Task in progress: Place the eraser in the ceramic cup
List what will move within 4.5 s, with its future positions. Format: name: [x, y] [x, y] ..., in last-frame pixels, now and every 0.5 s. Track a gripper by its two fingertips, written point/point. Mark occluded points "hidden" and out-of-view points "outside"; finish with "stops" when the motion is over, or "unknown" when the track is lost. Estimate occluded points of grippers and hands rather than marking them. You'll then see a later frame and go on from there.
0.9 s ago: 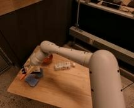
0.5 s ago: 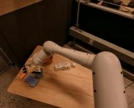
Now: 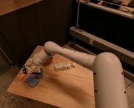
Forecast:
black eraser with white markings: [31, 71] [31, 72] [32, 72] [32, 72] [32, 72] [33, 72] [33, 72] [34, 71] stops
robot's right gripper: [27, 72]/[25, 66] [27, 73]/[25, 67] [28, 72]/[26, 66] [29, 72]/[27, 66] [30, 73]/[28, 67] [32, 75]/[29, 65] [34, 76]/[30, 63] [35, 76]/[31, 63] [35, 74]/[31, 60] [36, 70]/[32, 55]

